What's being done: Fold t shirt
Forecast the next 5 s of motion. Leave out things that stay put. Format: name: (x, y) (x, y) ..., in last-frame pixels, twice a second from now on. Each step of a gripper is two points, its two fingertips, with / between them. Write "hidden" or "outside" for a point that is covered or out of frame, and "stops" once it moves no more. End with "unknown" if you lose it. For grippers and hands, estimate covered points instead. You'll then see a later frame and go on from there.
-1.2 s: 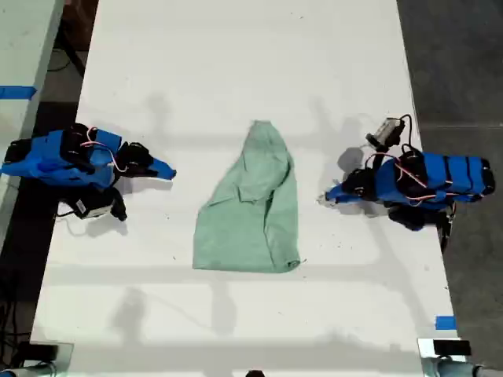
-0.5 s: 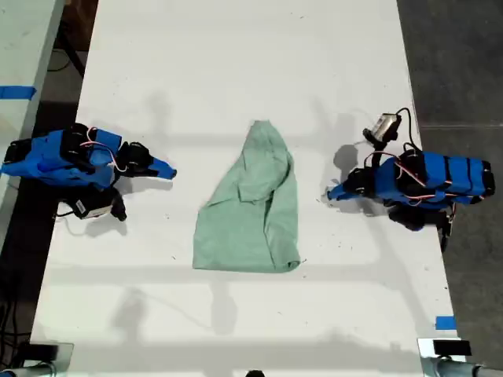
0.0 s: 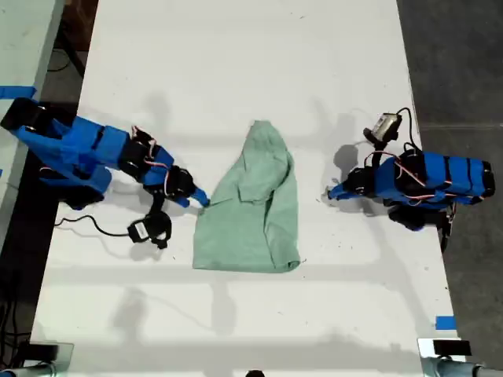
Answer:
green cloth: (253, 209) (253, 209) (255, 208) (261, 205) (266, 203) (270, 192) (265, 192) stops
robot's left gripper: (195, 205)/(206, 204) (205, 226)/(214, 225) (214, 224)/(214, 224) (252, 211)/(252, 210) (273, 216)/(277, 216) (258, 182)/(258, 182) (247, 177)/(247, 177) (212, 168)/(212, 168) (178, 173)/(178, 173) stops

